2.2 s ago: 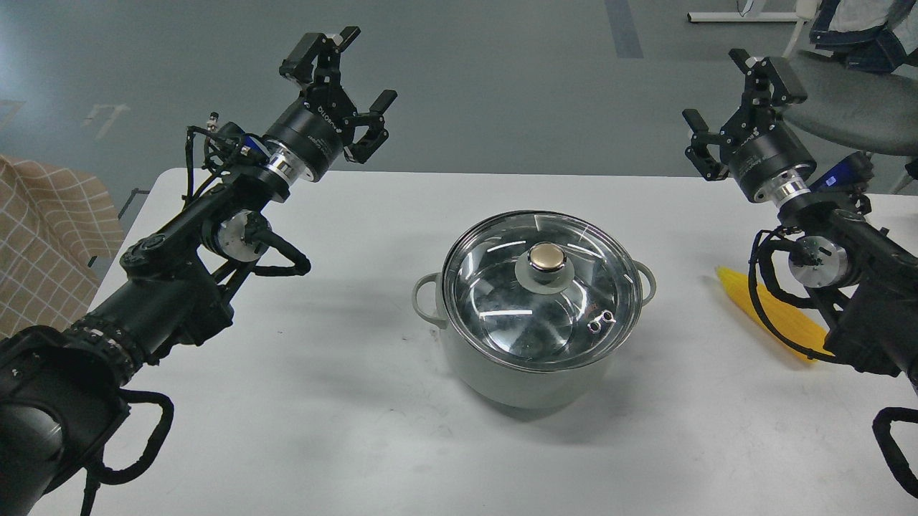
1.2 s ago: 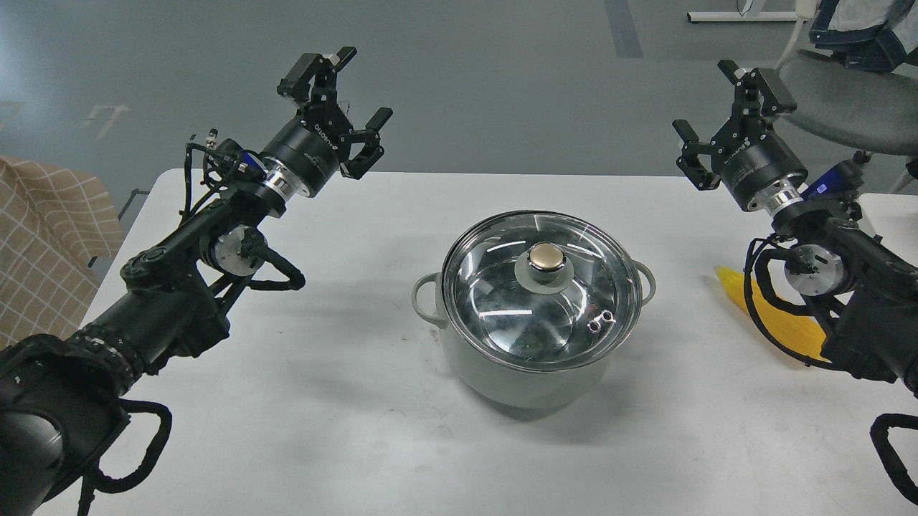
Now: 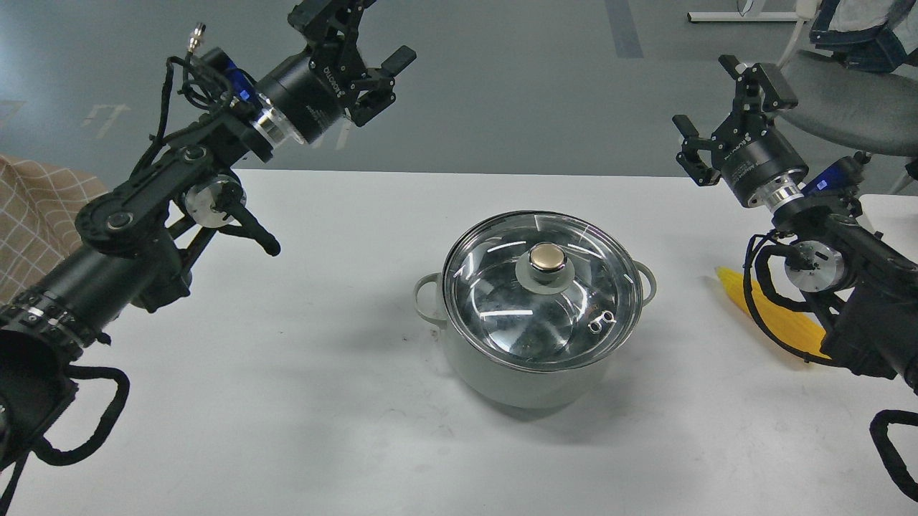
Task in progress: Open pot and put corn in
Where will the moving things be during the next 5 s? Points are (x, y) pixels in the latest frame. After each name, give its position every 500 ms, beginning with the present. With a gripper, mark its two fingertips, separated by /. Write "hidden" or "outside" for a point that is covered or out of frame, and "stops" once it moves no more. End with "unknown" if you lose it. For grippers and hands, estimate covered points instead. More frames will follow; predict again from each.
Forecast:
glass pot lid: (541, 290) (541, 290) (541, 290) (541, 290) (541, 289) (517, 253) (409, 192) (284, 237) (261, 281) (262, 304) (262, 322)
robot's left gripper: outside/(406, 54) (534, 59)/(496, 54) (583, 235)/(551, 176) (577, 291)/(549, 238) (573, 270)/(558, 246) (577, 239)/(577, 237) (415, 125)/(414, 123) (291, 211)/(290, 209) (262, 261)/(258, 258) (270, 286)/(263, 280) (279, 302)/(253, 283)
robot's right gripper: (719, 64)/(676, 119) (741, 63)/(697, 118) (763, 66)/(718, 121) (763, 68)/(718, 123) (760, 72)/(715, 126) (759, 72)/(714, 126) (759, 73)/(714, 128) (754, 83)/(710, 137) (755, 88)/(711, 141) stops

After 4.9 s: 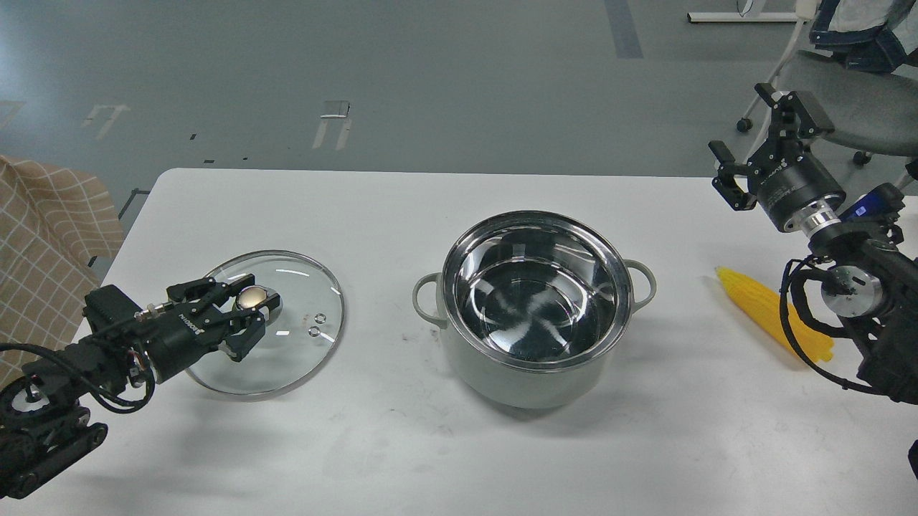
yellow corn cob: (776, 315) (776, 315) (776, 315) (776, 315) (776, 315) (776, 315) (775, 313) (754, 282) (645, 180) (556, 257) (548, 283)
robot's left gripper: (277, 300)/(257, 284) (280, 301)/(242, 274) (256, 55)/(236, 78) outside/(286, 20) outside/(298, 27) outside/(306, 31) outside/(309, 33) outside/(312, 33) outside/(310, 34) outside/(311, 37) outside/(312, 41)
robot's right gripper: (756, 91)/(712, 144) (756, 91)/(713, 144) (793, 30)/(758, 93) (801, 142)/(842, 160) (780, 280)/(831, 255) (768, 311)/(815, 282) (764, 321)/(776, 314) (752, 285)/(754, 284) (622, 185)/(624, 182) (552, 268)/(556, 258) (542, 306)/(557, 269)

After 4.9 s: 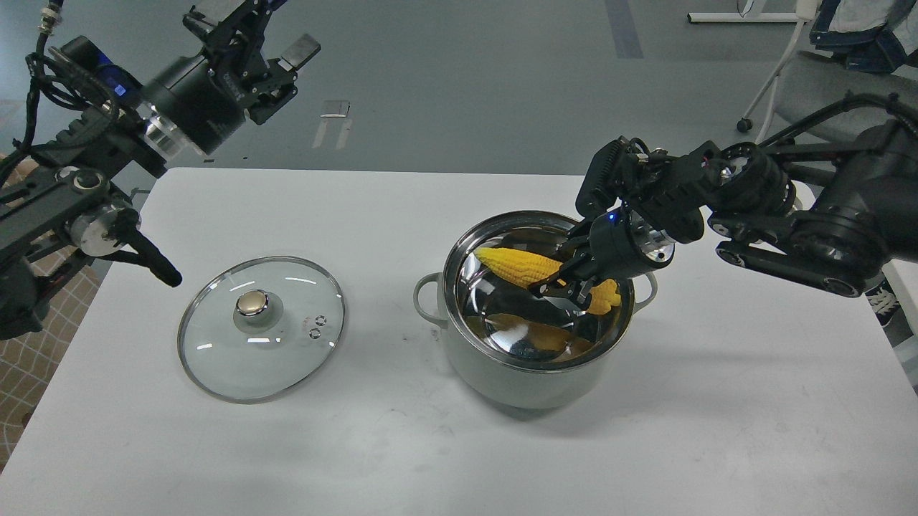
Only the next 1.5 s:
yellow corn cob: (549, 280) (537, 308) stops
robot's left gripper: outside/(312, 41) outside/(311, 41) outside/(319, 45) outside/(331, 60)
robot's right gripper: (542, 302)/(556, 270) (535, 306)/(557, 259) (548, 60)/(593, 51) outside/(695, 27)

